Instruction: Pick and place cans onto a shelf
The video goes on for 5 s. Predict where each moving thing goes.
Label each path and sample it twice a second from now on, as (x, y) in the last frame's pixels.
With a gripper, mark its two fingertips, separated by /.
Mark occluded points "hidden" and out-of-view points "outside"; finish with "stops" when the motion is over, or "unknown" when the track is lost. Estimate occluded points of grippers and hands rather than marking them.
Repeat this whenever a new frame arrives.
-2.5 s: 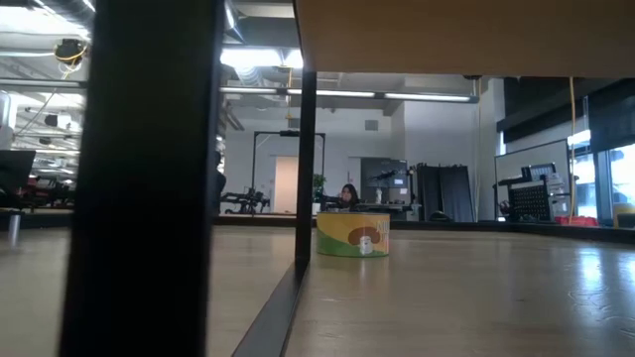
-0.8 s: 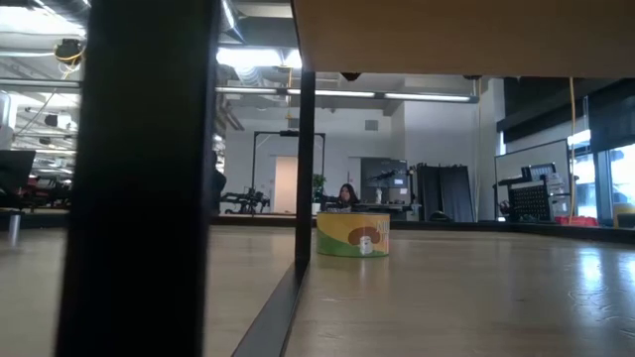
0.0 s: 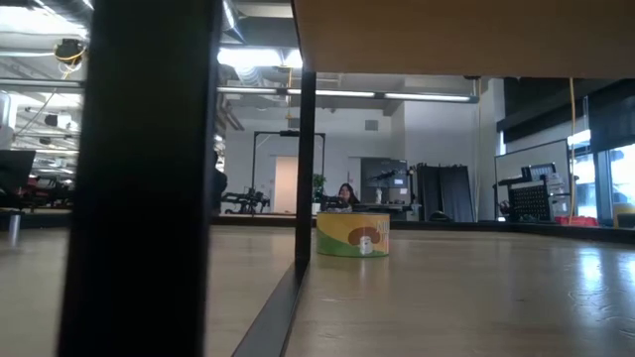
wooden shelf with black frame: (377, 69) (372, 70) (368, 70) (363, 70) (359, 71) (344, 73) (329, 75) (322, 75) stops

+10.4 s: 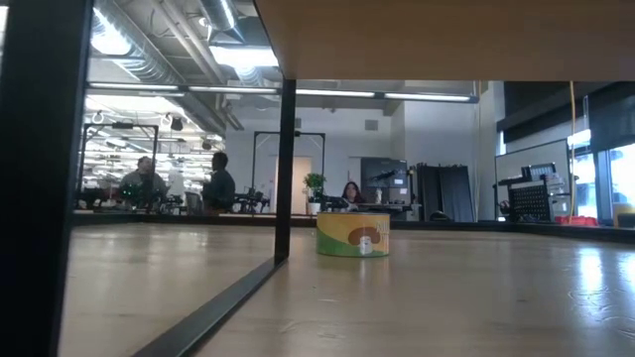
black robot gripper: outside outside outside outside outside outside outside (304, 84)/(290, 81) (320, 103)/(300, 100) (336, 122)/(310, 119) (347, 146)/(320, 142)

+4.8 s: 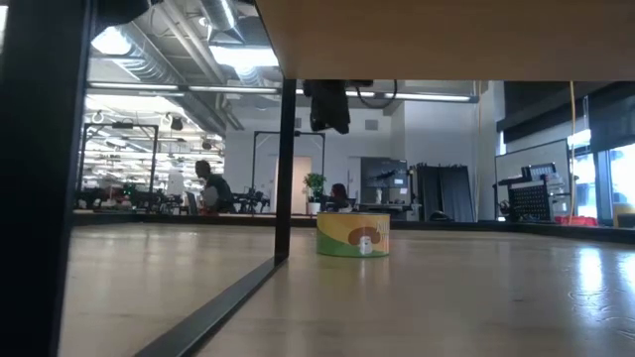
black robot gripper: (345, 134)/(316, 131) (349, 165)/(328, 159) (352, 175)/(331, 164) (354, 178)/(333, 164) (351, 185)/(332, 169) (340, 195)/(330, 182) (329, 205)/(327, 195) (325, 214)/(327, 205) (332, 222)/(329, 211) (339, 229)/(332, 218) (343, 230)/(333, 219)

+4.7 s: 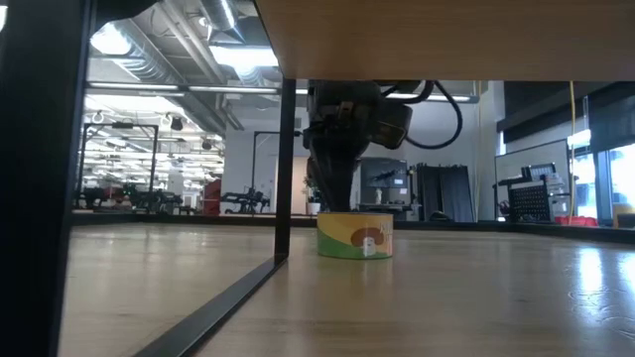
yellow and green can: (355, 236) (355, 236) (355, 236) (355, 236) (355, 236) (353, 236) (351, 230) (330, 175) (332, 110) hidden hidden
black robot gripper: (342, 232)/(333, 220) (343, 229)/(333, 218) (346, 229)/(335, 218) (352, 230)/(342, 219) (352, 231)/(342, 220) (347, 236)/(337, 226) (347, 232)/(339, 224) (334, 170)/(328, 170) (333, 104)/(330, 108) outside outside

